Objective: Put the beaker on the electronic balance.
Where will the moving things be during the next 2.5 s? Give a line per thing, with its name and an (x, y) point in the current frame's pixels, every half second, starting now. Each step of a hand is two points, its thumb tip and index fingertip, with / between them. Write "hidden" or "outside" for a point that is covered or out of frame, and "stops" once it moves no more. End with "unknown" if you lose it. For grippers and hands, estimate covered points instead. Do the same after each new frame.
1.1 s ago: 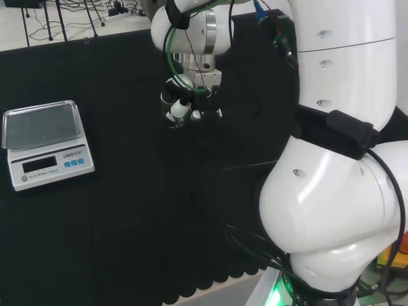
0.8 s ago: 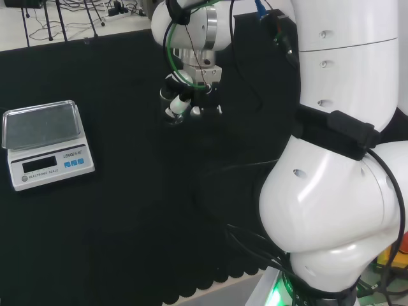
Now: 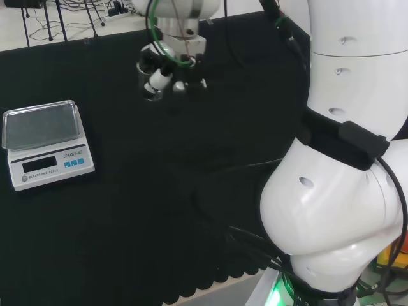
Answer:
clear glass beaker: (150, 80) (99, 79) (57, 93) (32, 110) (36, 115) (38, 113)
five-fingered robot hand: (148, 92)/(145, 73) (97, 93)/(93, 71) (54, 107)/(51, 83) (27, 123)/(24, 98) (32, 127)/(27, 101) (34, 126)/(29, 101)

